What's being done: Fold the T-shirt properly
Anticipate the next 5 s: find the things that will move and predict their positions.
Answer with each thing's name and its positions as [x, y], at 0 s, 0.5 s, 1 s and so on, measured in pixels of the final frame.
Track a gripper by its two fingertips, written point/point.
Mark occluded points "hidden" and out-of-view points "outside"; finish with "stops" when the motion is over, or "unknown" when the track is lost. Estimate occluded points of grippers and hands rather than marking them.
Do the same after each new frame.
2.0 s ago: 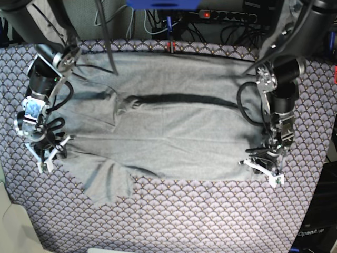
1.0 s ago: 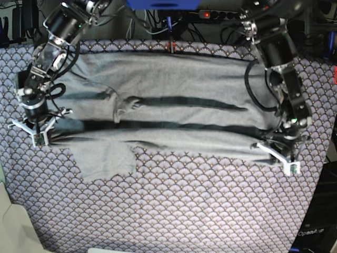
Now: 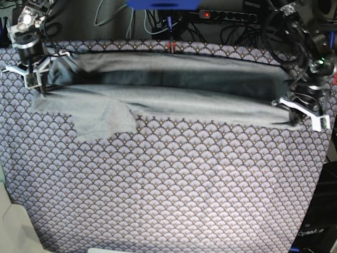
grey T-shirt: [156, 90] [153, 86] [152, 83] [151, 82] [150, 81] stops
robot's left gripper: [294, 123]/[294, 123] [294, 111]/[293, 111] [288, 91]/[287, 92] [287, 86]/[286, 86] [276, 85]/[275, 85] [278, 80]/[272, 80] [278, 80]/[273, 80] [284, 80]/[269, 80] [287, 87]/[273, 86] [296, 92]/[282, 91] [289, 90]/[274, 90]
robot's right gripper: [44, 91]/[43, 91] [38, 73]/[37, 73] [39, 60]/[38, 60] [44, 51]/[43, 51] [42, 52]/[41, 52] [34, 53]/[33, 53] [34, 55]/[33, 55] [37, 55]/[25, 53] [9, 62]/outside [17, 82]/[4, 76] [54, 97]/[38, 98]

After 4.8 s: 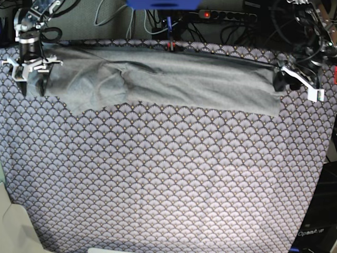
robot's right gripper: [43, 94]/[27, 94] [63, 104]/[46, 107] [77, 112]/[62, 120] [84, 106]/[70, 115] [90, 108]/[76, 115] [88, 109]/[84, 111] [79, 112]/[78, 113] [93, 80]/[92, 80] [96, 64]/[95, 64] [70, 76]/[69, 77] [59, 75]/[58, 75]

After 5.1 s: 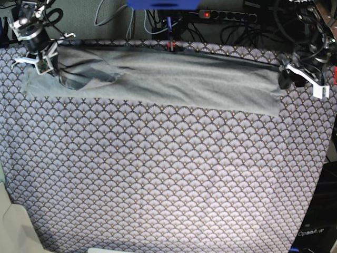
robot's left gripper: [294, 87]/[280, 88] [294, 89]/[280, 90] [294, 89]/[280, 90] [295, 90]/[280, 91] [309, 97]/[293, 98] [306, 95]/[291, 98] [286, 101]/[271, 102] [281, 98]/[267, 101] [276, 93]/[262, 96] [266, 96]/[254, 97] [254, 95]/[252, 95]
robot's right gripper: [58, 73]/[57, 74] [59, 71]/[58, 71] [45, 78]/[37, 81] [23, 87]/[16, 88] [35, 78]/[23, 80] [41, 76]/[30, 77] [42, 77]/[31, 78] [45, 78]/[34, 79] [45, 79]/[34, 80] stops

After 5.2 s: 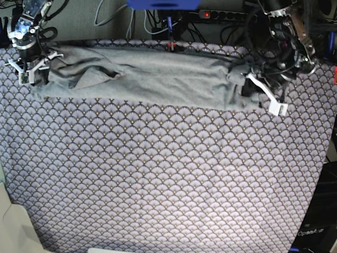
grey T-shirt: [145, 77] [134, 77] [121, 76] [114, 76] stops
robot's left gripper: [243, 96]/[241, 96] [207, 104]/[206, 103] [163, 105]/[161, 105] [132, 100]/[130, 100] [122, 93]/[120, 92] [115, 95]/[113, 95] [115, 96]/[113, 95] [113, 108]/[92, 97] [163, 107]/[163, 107] [165, 99]/[165, 99] [170, 98]/[170, 98]
robot's right gripper: [49, 83]/[38, 84] [49, 83]/[38, 84] [49, 82]/[38, 84] [49, 82]/[38, 84] [49, 82]/[38, 84] [49, 82]/[38, 84] [49, 82]/[38, 83] [49, 80]/[38, 82] [49, 81]/[38, 82] [45, 84]/[33, 86] [37, 90]/[26, 91]

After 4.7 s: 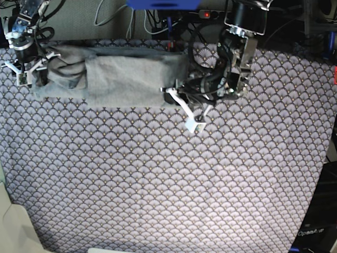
grey T-shirt: [112, 76] [112, 77] [113, 77] [113, 77] [113, 77] [113, 77] [113, 77] [114, 77] [116, 77] [119, 79] [125, 81]
robot's left gripper: [167, 99]/[167, 99] [176, 98]/[176, 98] [186, 99]/[185, 99] [184, 117]/[184, 117] [194, 103]/[194, 103] [194, 104]/[194, 104] [193, 104]/[193, 104] [193, 104]/[193, 104] [193, 104]/[193, 104] [192, 102]/[192, 102] [192, 101]/[192, 101]
robot's right gripper: [45, 84]/[34, 86] [23, 101]/[12, 101] [15, 96]/[4, 94] [16, 93]/[6, 92] [26, 76]/[13, 75] [49, 79]/[35, 78] [44, 81]/[32, 79] [52, 82]/[40, 80] [53, 80]/[52, 79] [56, 84]/[54, 84] [69, 107]/[67, 107]

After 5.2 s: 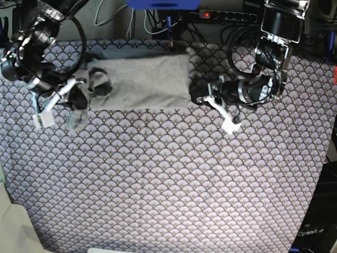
grey T-shirt: [131, 81] [139, 81] [141, 81] [146, 81] [150, 81] [153, 81] [157, 80] stops
robot's left gripper: [192, 101]/[191, 101] [189, 101]/[189, 101] [188, 101]/[188, 101] [190, 102]/[190, 102] [210, 111]/[210, 111] [210, 111]/[210, 111] [210, 111]/[210, 111] [223, 110]/[223, 110] stops
robot's right gripper: [85, 106]/[83, 107] [108, 106]/[106, 106] [132, 95]/[130, 96] [163, 96]/[161, 97] [169, 92]/[167, 93] [183, 92]/[181, 94] [197, 89]/[187, 97] [201, 90]/[191, 100] [171, 104]/[170, 106] [138, 104]/[138, 105] [139, 96]/[138, 97]

